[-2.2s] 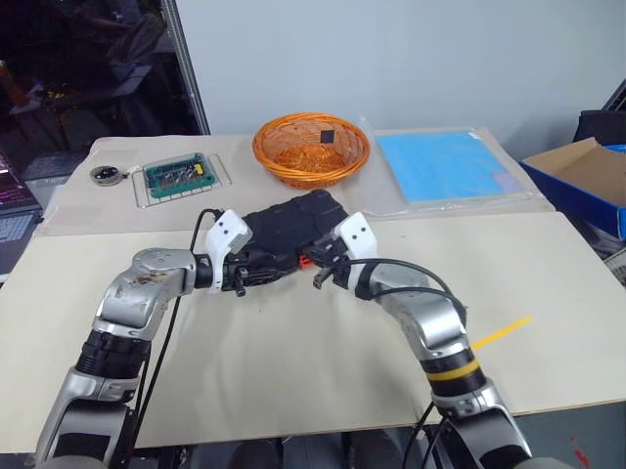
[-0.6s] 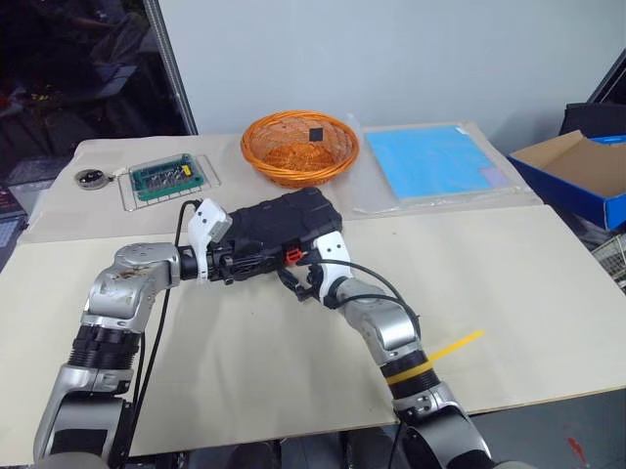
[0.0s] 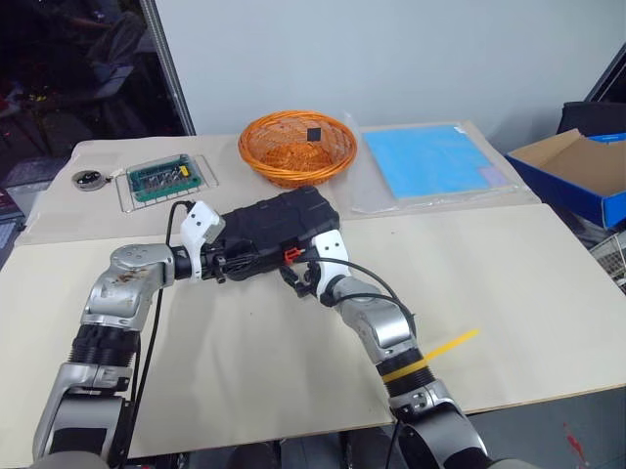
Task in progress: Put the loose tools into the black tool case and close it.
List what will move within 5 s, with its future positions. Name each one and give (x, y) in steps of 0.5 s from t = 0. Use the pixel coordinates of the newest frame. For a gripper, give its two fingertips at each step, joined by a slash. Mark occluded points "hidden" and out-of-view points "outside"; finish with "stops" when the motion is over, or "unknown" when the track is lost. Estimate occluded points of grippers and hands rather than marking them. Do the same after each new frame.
left gripper: (258, 256)/(249, 241) (254, 260)/(246, 243) (255, 260)/(246, 243) (256, 260)/(247, 243) (256, 260)/(247, 244) (256, 261)/(248, 244) (257, 261)/(248, 245) (257, 263)/(248, 246) (260, 267)/(250, 249) (266, 272)/(254, 253) (264, 273)/(254, 255)
right gripper: (280, 267)/(295, 260) (285, 263)/(291, 259) (285, 261)/(291, 258) (286, 260)/(292, 257) (283, 261)/(290, 255) (281, 256)/(288, 250) (282, 255)/(289, 249) (282, 255)/(289, 250) (280, 256)/(287, 250) (277, 257)/(284, 251) (275, 258)/(281, 252)

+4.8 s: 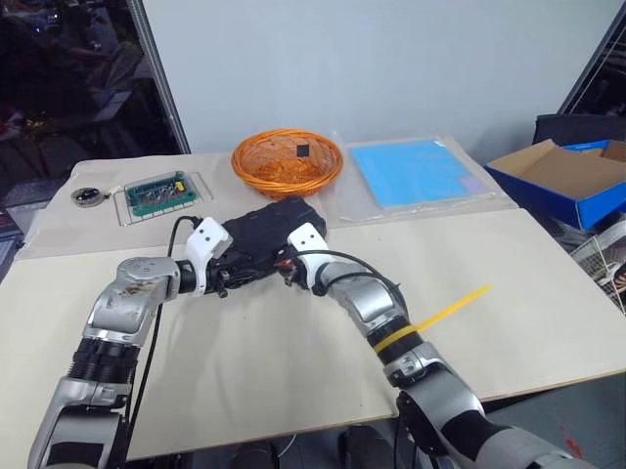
black tool case: (266, 241) (268, 240) (268, 240) (276, 241) (295, 254) (310, 275) stops
left gripper: (265, 274)/(254, 255) (263, 272)/(253, 254) (262, 274)/(252, 256) (270, 266)/(259, 250) (276, 273)/(264, 256) (289, 316)/(278, 281) (292, 321)/(284, 282) (291, 320)/(285, 281) stops
right gripper: (274, 259)/(281, 253) (276, 257)/(282, 251) (276, 256)/(283, 250) (288, 268)/(296, 261) (314, 286)/(324, 279) (335, 310)/(346, 300) (342, 325)/(365, 308) (333, 320)/(359, 303) (332, 316)/(353, 302) (333, 314)/(350, 304) (337, 314)/(353, 304)

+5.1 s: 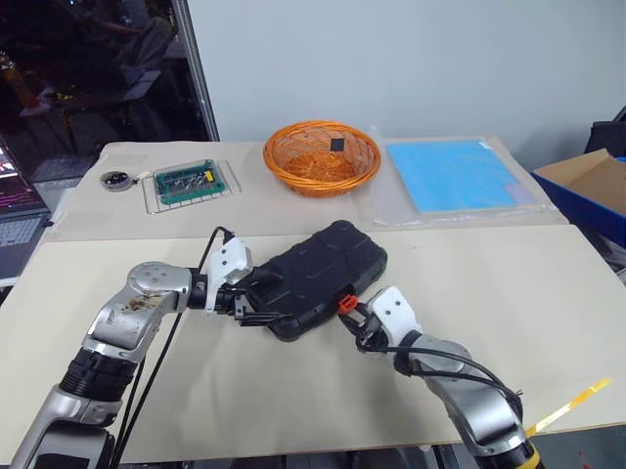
right gripper: (338, 314)/(354, 304) (338, 318)/(358, 302) (349, 311)/(356, 306) (350, 305)/(354, 302) (349, 306)/(353, 302) (343, 306)/(353, 300) (334, 315)/(356, 301) (330, 315)/(356, 300) (332, 311)/(351, 300) stops

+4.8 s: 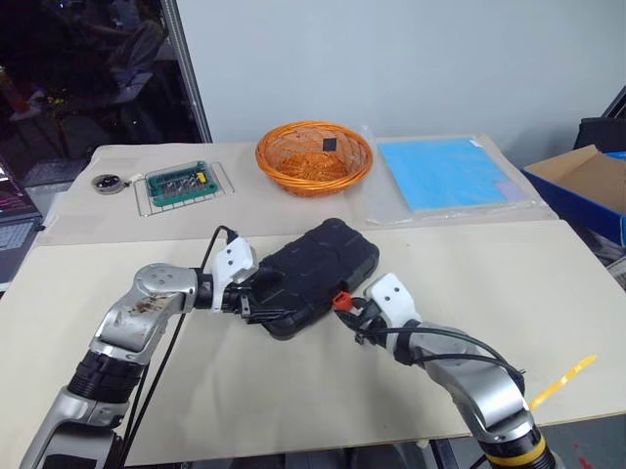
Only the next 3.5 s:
black tool case: (307, 278) (306, 278) (306, 278) (303, 277) (302, 277) stops
left gripper: (294, 312)/(284, 276) (294, 313)/(284, 276) (294, 313)/(284, 276) (294, 313)/(284, 276) (295, 313)/(284, 276) (295, 313)/(283, 276) (296, 314)/(284, 278) (281, 311)/(265, 275)
right gripper: (334, 310)/(350, 300) (331, 304)/(347, 292) (340, 307)/(348, 301) (340, 300)/(344, 296) (333, 288)/(338, 285) (329, 284)/(334, 280) (322, 282)/(328, 279) (368, 325)/(385, 301)

